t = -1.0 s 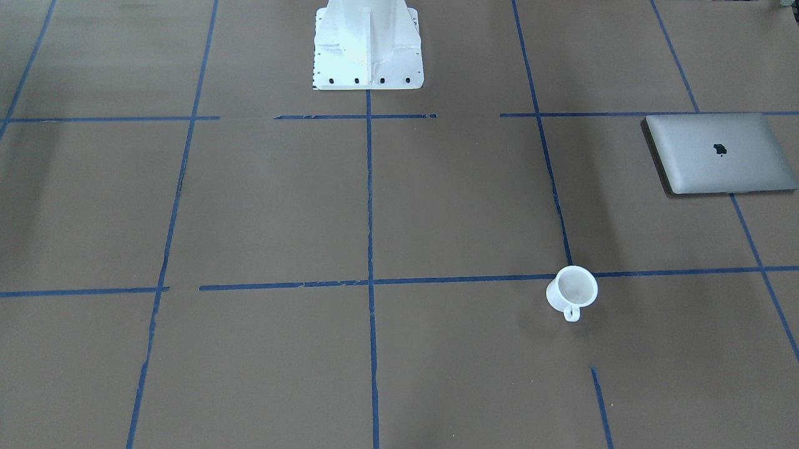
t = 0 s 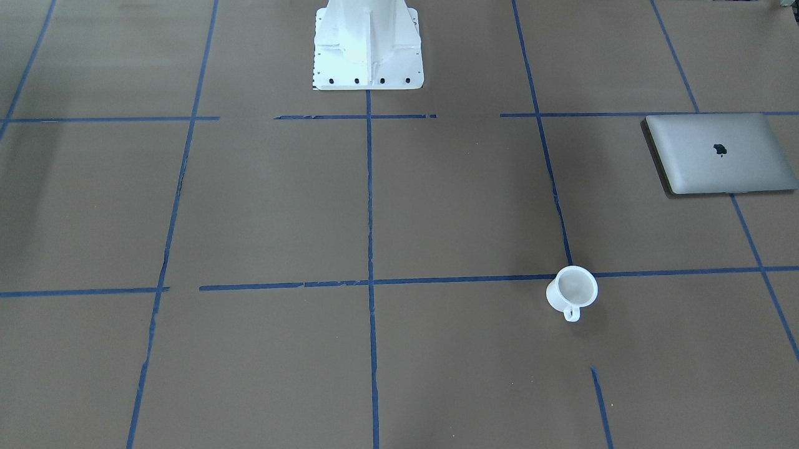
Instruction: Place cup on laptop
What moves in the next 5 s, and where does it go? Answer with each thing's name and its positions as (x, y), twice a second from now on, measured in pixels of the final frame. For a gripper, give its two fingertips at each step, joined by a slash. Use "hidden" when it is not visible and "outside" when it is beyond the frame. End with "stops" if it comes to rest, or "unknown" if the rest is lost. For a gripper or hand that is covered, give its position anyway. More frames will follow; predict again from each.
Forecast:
white cup: (572, 292) (572, 292) (572, 292) (572, 292) (572, 292) (572, 292) (572, 291) (573, 291) (573, 291) (607, 286) (648, 244)
robot's left gripper: outside (748, 200)/(696, 194) (676, 217)/(624, 209) (650, 277)/(598, 271) (623, 316)/(573, 310) (600, 317)/(553, 313) (591, 315)/(546, 310) (587, 313)/(546, 308) (576, 316)/(563, 314) (609, 322)/(600, 322) (667, 278)/(658, 277)

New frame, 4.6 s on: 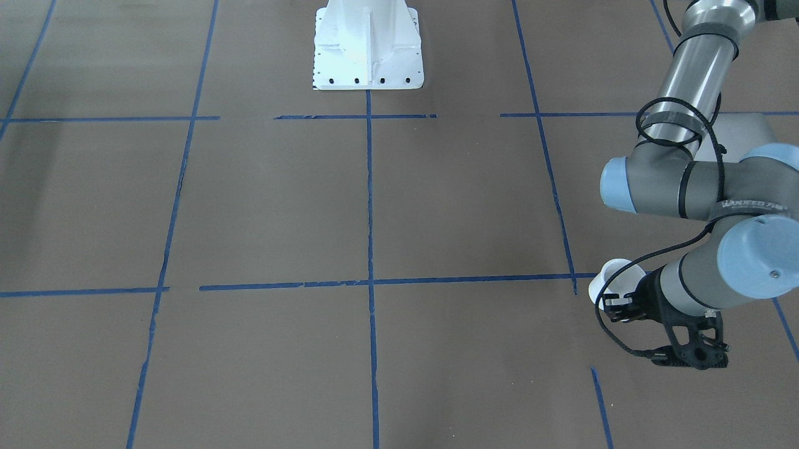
white cup: (617, 284) (658, 232) (699, 180) (730, 142) stops
robot's left gripper: (621, 317)/(612, 316) (680, 261)/(671, 261) (720, 192)/(712, 192) (737, 158)/(730, 158) (741, 155)/(734, 155) (743, 156)/(732, 155) (759, 165)/(725, 162) outside/(775, 175) outside outside outside

